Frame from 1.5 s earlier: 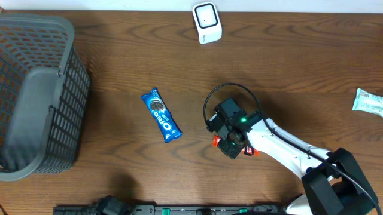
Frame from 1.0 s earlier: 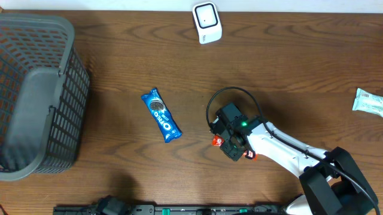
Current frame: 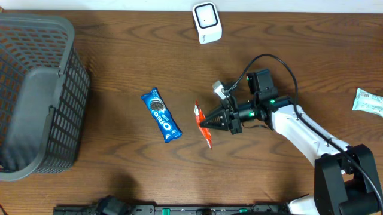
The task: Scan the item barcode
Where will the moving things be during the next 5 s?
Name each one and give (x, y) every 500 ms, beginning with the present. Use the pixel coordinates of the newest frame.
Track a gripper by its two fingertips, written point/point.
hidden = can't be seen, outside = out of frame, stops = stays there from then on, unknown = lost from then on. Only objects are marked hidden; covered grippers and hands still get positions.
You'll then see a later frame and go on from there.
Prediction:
red stick sachet: (203, 125) (200, 117) (197, 110) (200, 109) (201, 101) (209, 96) (225, 88) (237, 73) (228, 66) (220, 59) (220, 59)
robot's right gripper: (200, 124)/(200, 124) (185, 115)/(185, 115) (194, 108)/(194, 108) (198, 106)/(198, 106) (197, 100)/(197, 100) (208, 75)/(208, 75) (224, 92)/(224, 92) (235, 63)/(235, 63) (222, 21)/(222, 21) (220, 26)/(220, 28) (218, 36)/(220, 56)

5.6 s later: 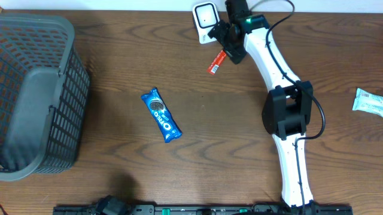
red stick sachet: (220, 59) (220, 59) (222, 59) (228, 64) (217, 72) (189, 40) (186, 13) (198, 22) (196, 23) (196, 22) (200, 27)
robot's right gripper: (213, 37)/(231, 56) (213, 44)/(237, 49) (218, 53)/(234, 55) (229, 62)/(229, 62) (213, 64)/(213, 64) (183, 32)/(183, 32) (186, 5)/(186, 5) (196, 25)/(196, 25) (197, 20)/(197, 20) (199, 18)/(199, 18) (201, 25)/(201, 25)

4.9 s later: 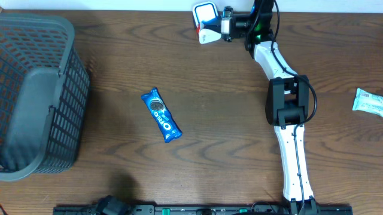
red stick sachet: (199, 28) (203, 21) (186, 39) (138, 68) (144, 86) (194, 72) (232, 80) (232, 80) (232, 80) (236, 82) (308, 87)
robot's right gripper: (200, 25)/(200, 25) (203, 19)/(203, 19) (188, 34)/(188, 34) (131, 68)/(131, 68) (143, 82)/(143, 82) (223, 66)/(223, 66) (266, 61)/(295, 64) (224, 85)/(248, 78) (221, 85)/(244, 76) (235, 87)/(235, 87) (318, 90)/(318, 90)

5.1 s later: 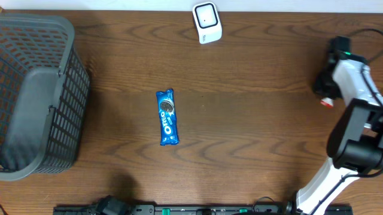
red stick sachet: (326, 88) (349, 105) stops
blue Oreo pack: (168, 117) (168, 117) (168, 117) (168, 117) (169, 118) (169, 118) (195, 100) (221, 82) (227, 90) (203, 139) (192, 126)
robot's right gripper: (333, 96)/(333, 96) (323, 89)/(350, 103) (207, 73)/(228, 76) (155, 109)/(178, 103) (164, 130)/(182, 124) (158, 122)/(176, 116) (201, 122)/(201, 122) (243, 82)/(243, 82) (237, 84)/(237, 84) (207, 143)/(207, 143) (170, 142)/(170, 142)

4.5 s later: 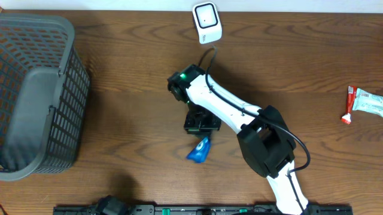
blue Oreo pack: (203, 139) (192, 126) (180, 113) (172, 102) (177, 99) (195, 92) (200, 98) (200, 105) (187, 92) (190, 58) (196, 27)
robot's right gripper: (207, 143)/(207, 143) (170, 142)/(170, 142) (164, 120)/(164, 120) (171, 109)/(171, 109) (177, 102)/(177, 102) (193, 95)/(193, 95) (200, 102)/(200, 102) (198, 113)/(198, 113) (185, 102)/(185, 102) (191, 52)/(191, 52) (197, 14)/(197, 14)

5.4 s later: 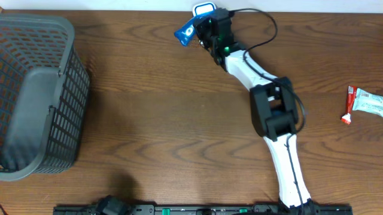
blue Oreo pack: (196, 27) (197, 21) (254, 36) (323, 64) (342, 86) stops
robot's right gripper: (195, 20)/(195, 20) (197, 14)/(197, 14) (257, 45)/(257, 45) (326, 71)/(326, 71) (340, 80)/(362, 97) (372, 34)/outside outside outside outside (330, 120)/(358, 133) (323, 131)/(331, 136)

